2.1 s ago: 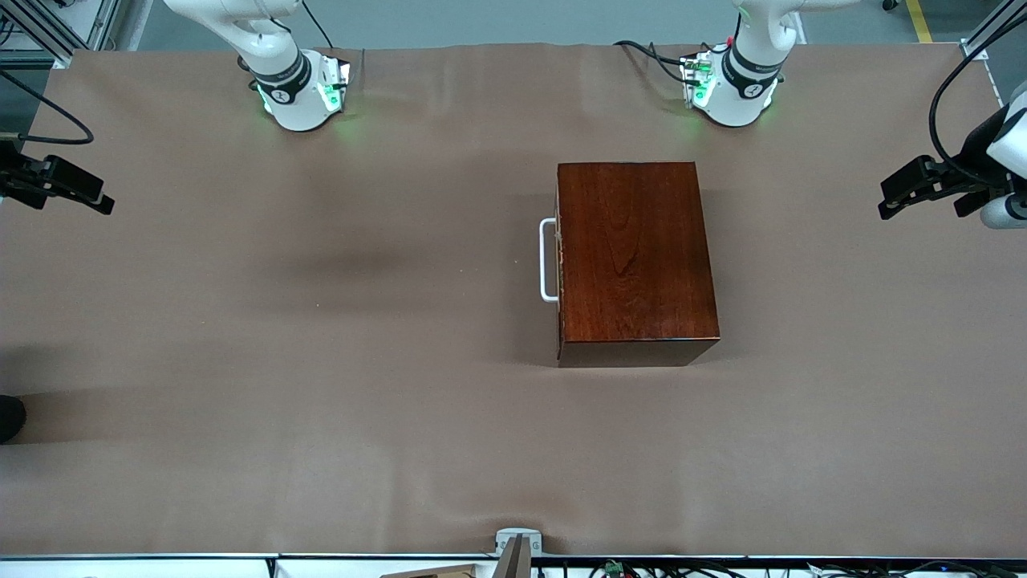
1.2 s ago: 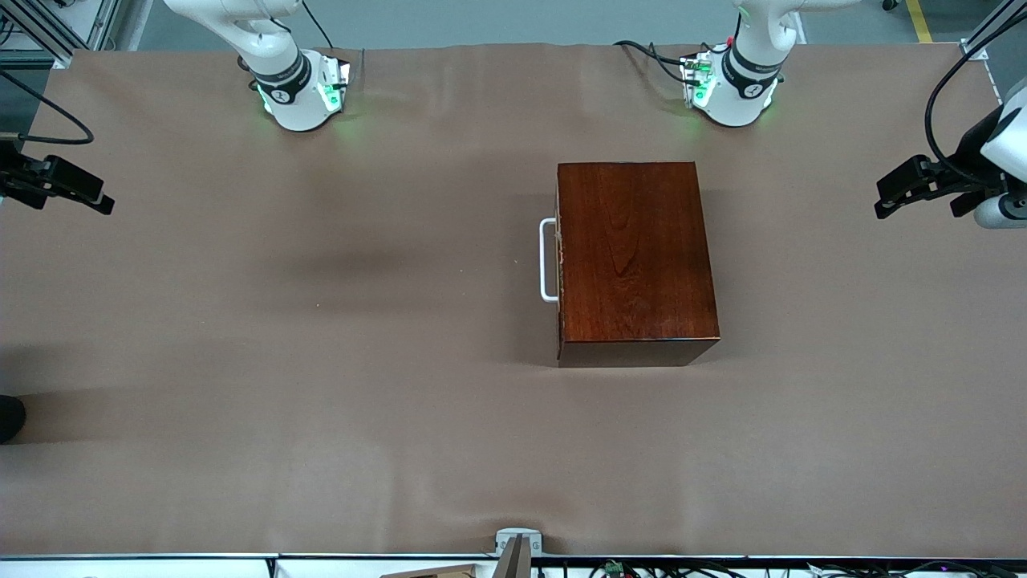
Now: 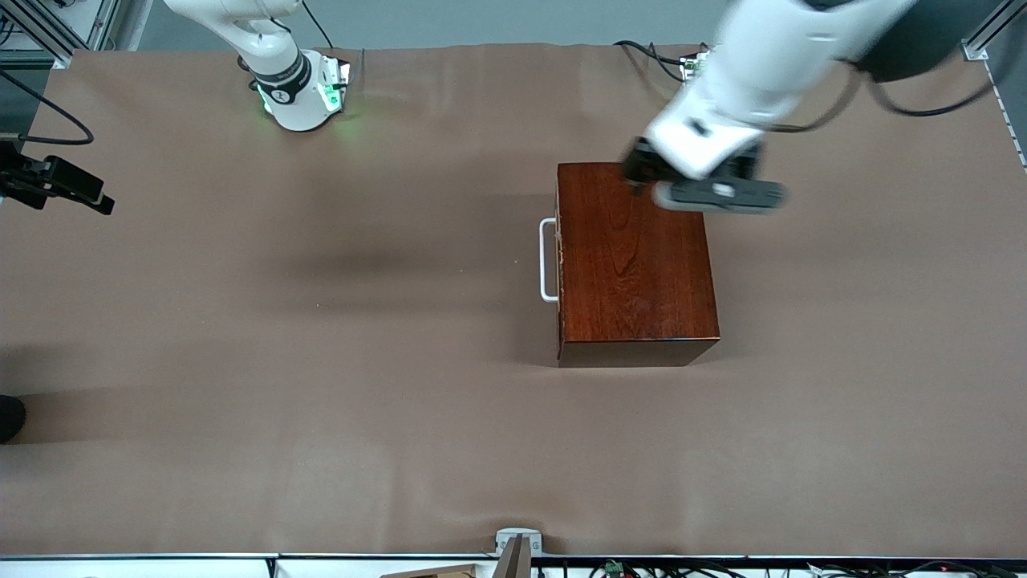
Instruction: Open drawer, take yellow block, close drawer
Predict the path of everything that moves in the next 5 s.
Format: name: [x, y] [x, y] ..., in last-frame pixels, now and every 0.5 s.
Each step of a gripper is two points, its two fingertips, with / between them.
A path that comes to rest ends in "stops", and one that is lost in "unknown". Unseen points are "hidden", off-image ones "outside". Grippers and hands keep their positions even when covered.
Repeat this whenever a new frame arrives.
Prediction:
wooden drawer with white handle: [623, 262] [623, 262] [623, 262] [623, 262] [623, 262] [623, 262] [618, 262] [612, 262] [605, 262] [592, 262] [581, 262]
robot's left gripper: [635, 191]/[698, 194] [509, 165]/[566, 170] [488, 196]/[538, 198] [491, 235]/[536, 236] [501, 252]/[545, 253] [503, 254]/[546, 254] [501, 257]/[545, 257] [495, 259]/[539, 258] [481, 259]/[525, 258] [467, 257]/[512, 257] [458, 255]/[502, 256]

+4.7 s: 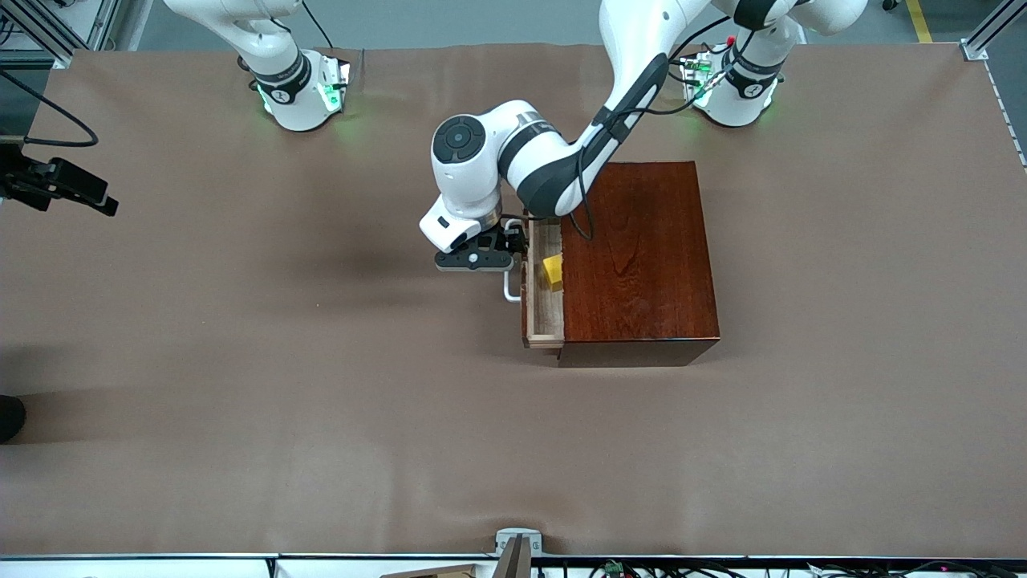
wooden drawer with white handle: [587, 262] [577, 262] [571, 262] [569, 262] [563, 262] [556, 262] [549, 262] stops
yellow block: [558, 271] [549, 271] [544, 271] [542, 271] [536, 271] [528, 271] [519, 271] stops
robot's left gripper: [462, 257]/[507, 257] [453, 252]/[498, 255] [448, 250]/[493, 254] [448, 248]/[492, 254] [444, 249]/[488, 254] [429, 248]/[474, 254] [421, 246]/[466, 252] [413, 245]/[460, 248] [467, 233]/[522, 232] [632, 212]/[696, 216] [778, 213]/[845, 217]
robot's right gripper: [51, 205]/[113, 210] [71, 218]/[133, 221] [72, 221]/[134, 224] [74, 225]/[136, 228] [75, 227]/[137, 230] [76, 228]/[138, 232] [80, 230]/[142, 233] [82, 230]/[142, 237] [97, 229]/[155, 241] [146, 261]/[196, 279] [227, 283]/[276, 304]

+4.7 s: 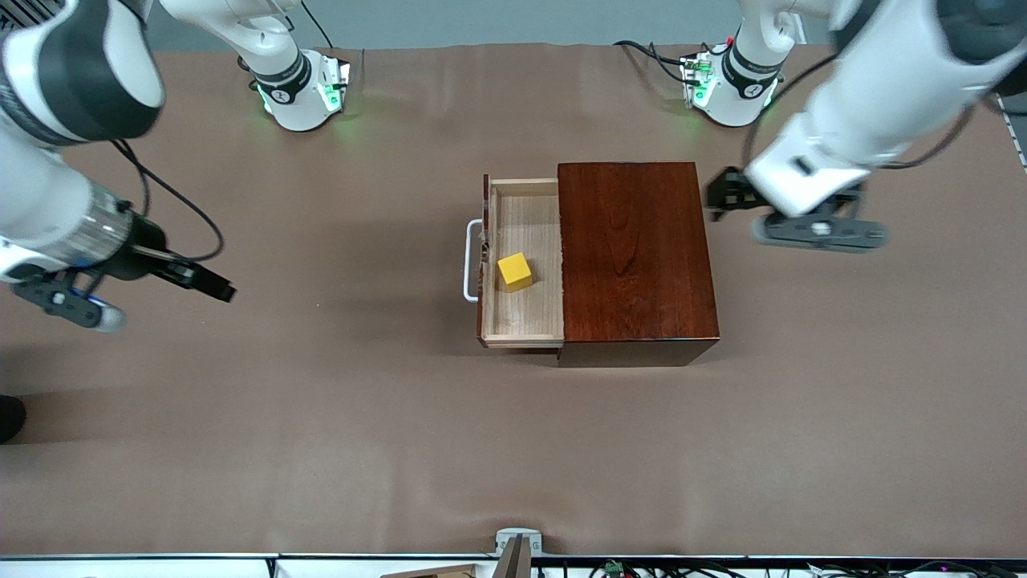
robot's left gripper: [712, 216]/[777, 222] [815, 215]/[883, 216] [861, 222]/[929, 222] [858, 222]/[926, 222] [856, 222]/[923, 223] [854, 222]/[922, 223] [853, 222]/[921, 223] [852, 222]/[920, 223] [852, 222]/[919, 223] [849, 222]/[916, 223] [843, 221]/[910, 223]
robot's right gripper: [179, 274]/[228, 295] [269, 280]/[314, 307] [359, 274]/[393, 310] [442, 263]/[468, 305] [482, 260]/[491, 307] [504, 244]/[509, 291] [512, 252]/[517, 295] [511, 253]/[516, 296] [513, 263]/[519, 288] [514, 266]/[520, 290] [496, 257]/[504, 283]

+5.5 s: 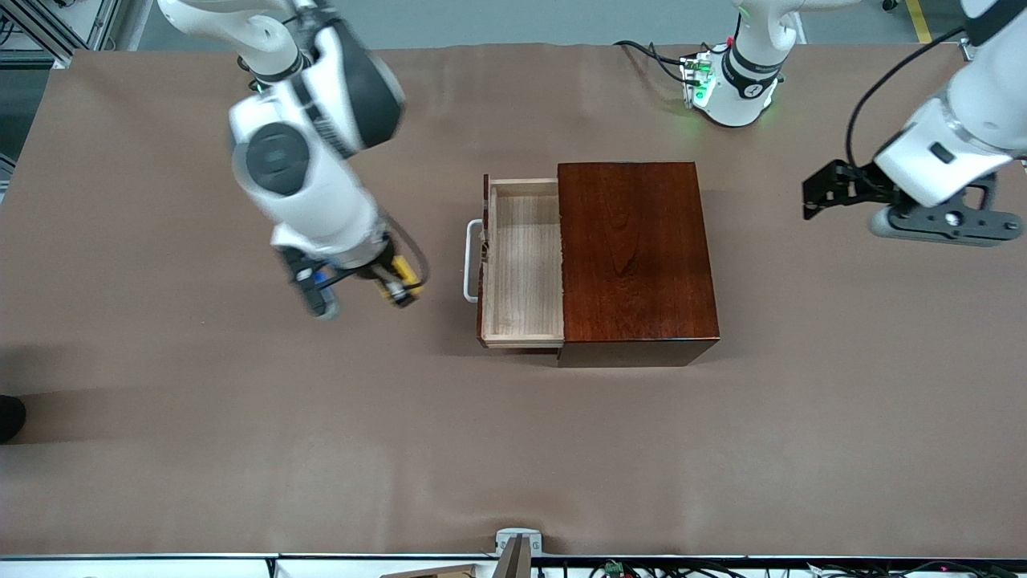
wooden drawer with white handle: [546, 262] [546, 262] [546, 262] [546, 262] [546, 262] [546, 262] [568, 262] [592, 262] [609, 262] [620, 262] [623, 262]
yellow block: [398, 281] [293, 300] [223, 311] [188, 326] [198, 350] [215, 359] stops
robot's left gripper: [809, 215]/[877, 221] [696, 181]/[759, 202] [540, 148]/[585, 186] [434, 171]/[454, 217] [456, 228]/[459, 270] [465, 238]/[464, 279] [479, 234]/[479, 276] [516, 233]/[517, 275] [538, 235]/[541, 278] [553, 235]/[557, 279] [527, 239]/[539, 281]
robot's right gripper: [394, 271]/[410, 296] [284, 295]/[305, 314] [208, 306]/[234, 316] [178, 323]/[204, 326] [189, 349]/[214, 351] [207, 357]/[230, 359] [199, 356]/[236, 359] [188, 358]/[229, 361] [151, 334]/[197, 336] [92, 272]/[146, 273] [51, 214]/[111, 213]

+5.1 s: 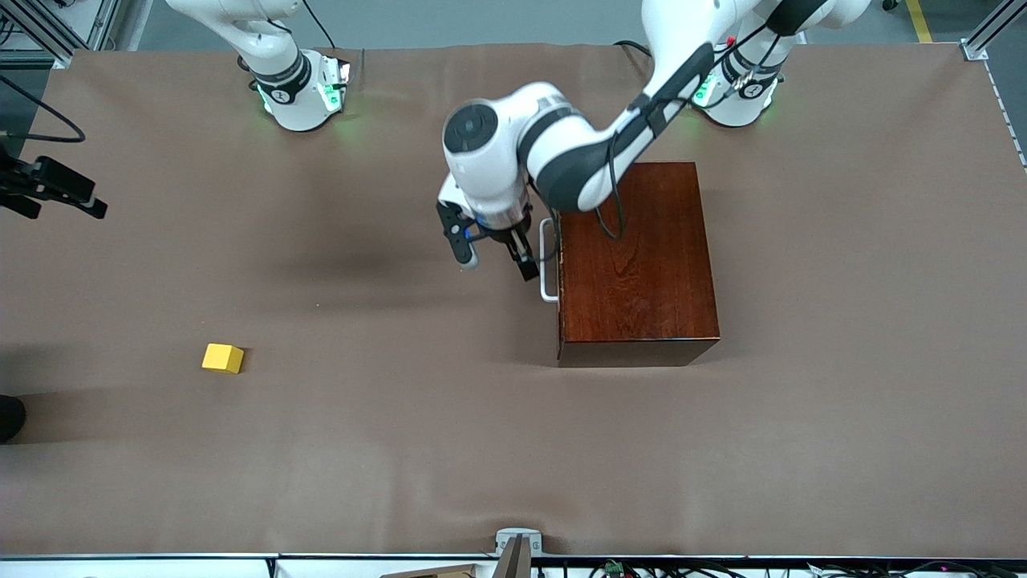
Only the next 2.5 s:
robot's left gripper: [510, 234]/[529, 273] [545, 208]/[598, 233] [690, 188]/[761, 196] [819, 202]/[892, 193] [867, 215]/[935, 201] [886, 222]/[954, 216]
robot's right gripper: [40, 213]/[102, 213] [35, 210]/[99, 210] [49, 217]/[114, 216] [50, 217]/[116, 216] [57, 211]/[122, 209] [61, 211]/[126, 209]

